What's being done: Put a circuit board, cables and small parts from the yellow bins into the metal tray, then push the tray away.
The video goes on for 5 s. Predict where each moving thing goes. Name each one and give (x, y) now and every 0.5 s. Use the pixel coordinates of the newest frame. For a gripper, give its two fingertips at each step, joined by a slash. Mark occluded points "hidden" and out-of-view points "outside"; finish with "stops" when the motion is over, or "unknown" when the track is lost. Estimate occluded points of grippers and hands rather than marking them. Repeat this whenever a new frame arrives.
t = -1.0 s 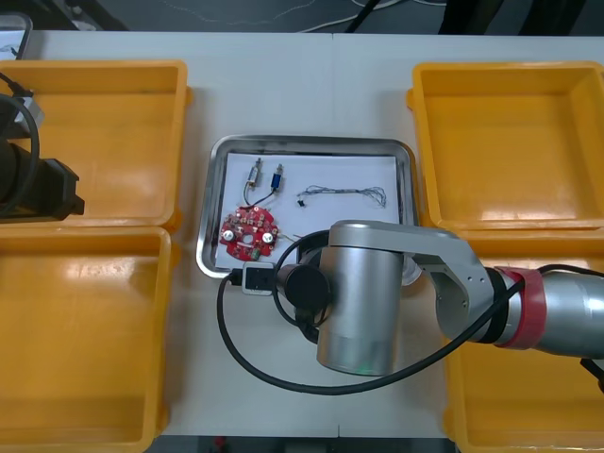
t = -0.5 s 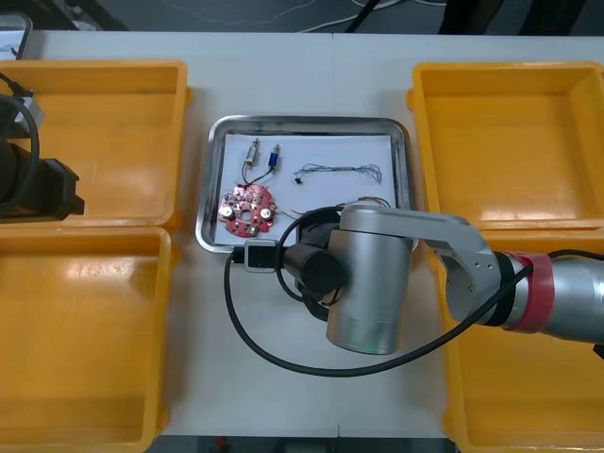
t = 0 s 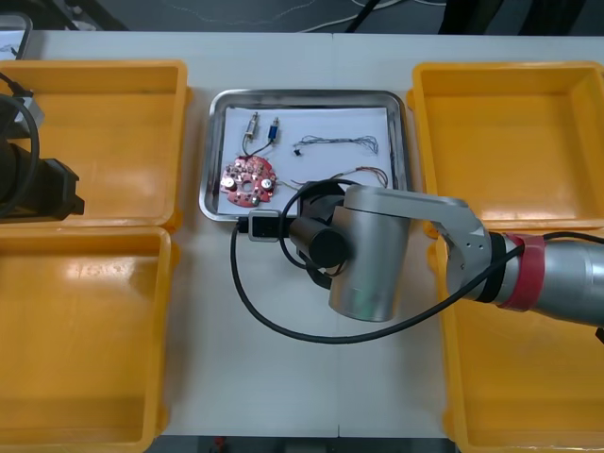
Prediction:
metal tray: (307, 154) (305, 130) (304, 111) (307, 99) stops
robot's right gripper: (306, 221)/(306, 214) (305, 193)/(305, 187) (306, 170)/(306, 164) (310, 155)/(310, 149) (313, 155)/(313, 144) (314, 169)/(313, 141) (313, 204)/(312, 174) (327, 197)/(331, 164) (401, 165)/(414, 133) (487, 169)/(514, 148) (550, 186)/(587, 182)

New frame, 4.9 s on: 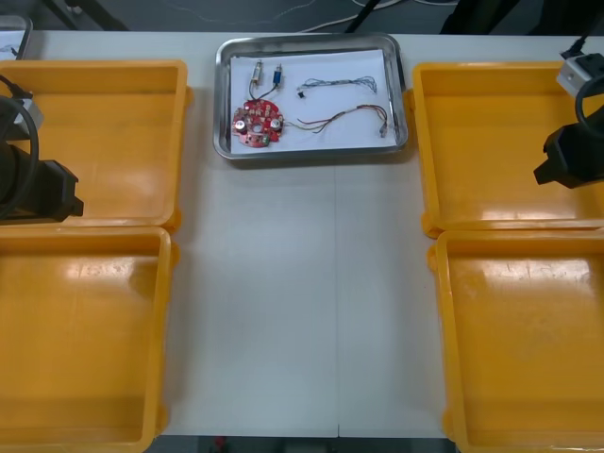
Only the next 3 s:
robot's right gripper: (539, 180)/(575, 172) (589, 221)/outside (589, 250)/outside (580, 291)/outside (574, 294)/outside (567, 278)/outside (567, 276)/(602, 279)

